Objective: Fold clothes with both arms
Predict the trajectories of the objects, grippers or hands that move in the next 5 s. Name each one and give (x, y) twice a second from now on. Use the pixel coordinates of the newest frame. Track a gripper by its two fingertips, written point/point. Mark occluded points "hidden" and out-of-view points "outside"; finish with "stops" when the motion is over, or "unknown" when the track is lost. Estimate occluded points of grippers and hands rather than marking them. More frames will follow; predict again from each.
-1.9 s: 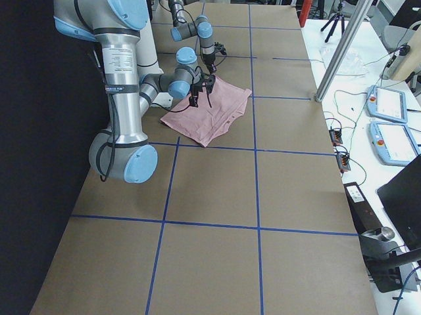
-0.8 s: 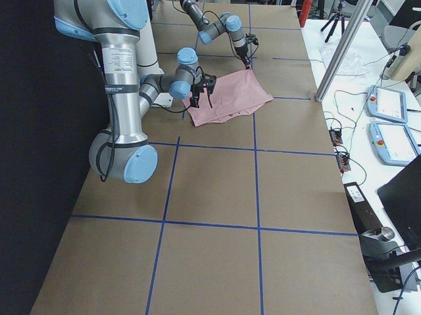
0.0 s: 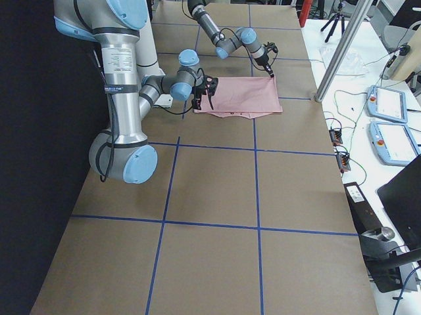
robot's left gripper: (271, 78)/(271, 78) (276, 78)/(277, 79) (268, 73)/(272, 78) (242, 63)/(247, 68) (212, 67)/(219, 73) (202, 71)/(209, 78) (199, 73)/(206, 80) (199, 74)/(205, 80) (202, 78)/(202, 78) stops

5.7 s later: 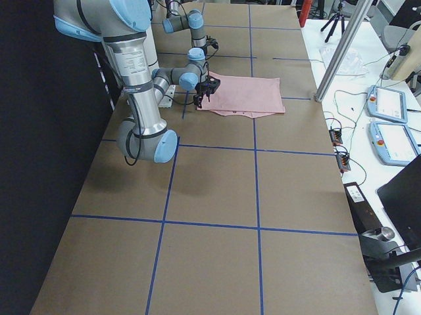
pink shirt: (244, 96) (244, 96) (244, 96) (244, 96) (244, 96) (242, 96) (239, 94) (231, 92) (226, 92) (228, 93) (231, 94)
robot's left gripper: (204, 74)/(204, 74) (204, 74)/(204, 74) (204, 74)/(204, 74) (204, 74)/(204, 74) (204, 74)/(204, 74) (204, 74)/(204, 74) (198, 68)/(198, 68) (186, 64)/(186, 65) (187, 64)/(187, 64) (200, 66)/(200, 66) (208, 67)/(208, 67)
robot's right gripper: (207, 97)/(200, 108) (208, 101)/(200, 111) (207, 101)/(200, 111) (206, 103)/(199, 111) (203, 107)/(202, 108) (203, 104)/(203, 104) (203, 100)/(202, 100) (190, 92)/(190, 93) (190, 91)/(190, 92) (203, 92)/(203, 92) (210, 95)/(210, 96)

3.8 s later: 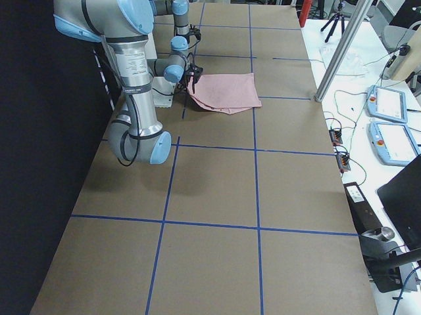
pink shirt: (225, 92) (227, 93) (230, 93) (234, 94) (239, 95) (246, 94) (251, 94) stops
robot's left gripper: (185, 64)/(185, 64) (195, 64)/(195, 64) (206, 68)/(206, 68) (210, 67)/(210, 67) (231, 68)/(231, 68) (254, 65)/(256, 67) (255, 61)/(261, 66) (262, 44)/(265, 50) (265, 18)/(265, 24) outside/(259, 2) outside
robot's right gripper: (186, 90)/(186, 91) (199, 91)/(198, 91) (208, 94)/(208, 95) (215, 94)/(215, 94) (242, 93)/(242, 94) (270, 91)/(269, 94) (282, 88)/(278, 100) (285, 98)/(285, 110) (284, 132)/(288, 147) (272, 170)/(281, 189) (257, 191)/(264, 213)

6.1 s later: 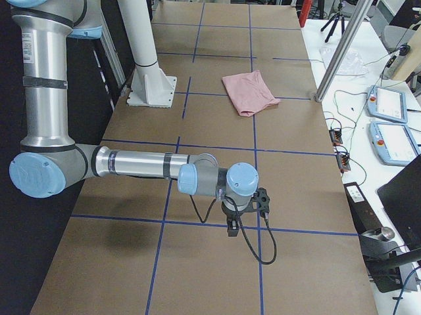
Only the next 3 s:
robot's right gripper: (228, 206)/(230, 230) (232, 201)/(232, 225) (235, 195)/(234, 219) (234, 196)/(233, 220) (233, 198)/(232, 221) stops

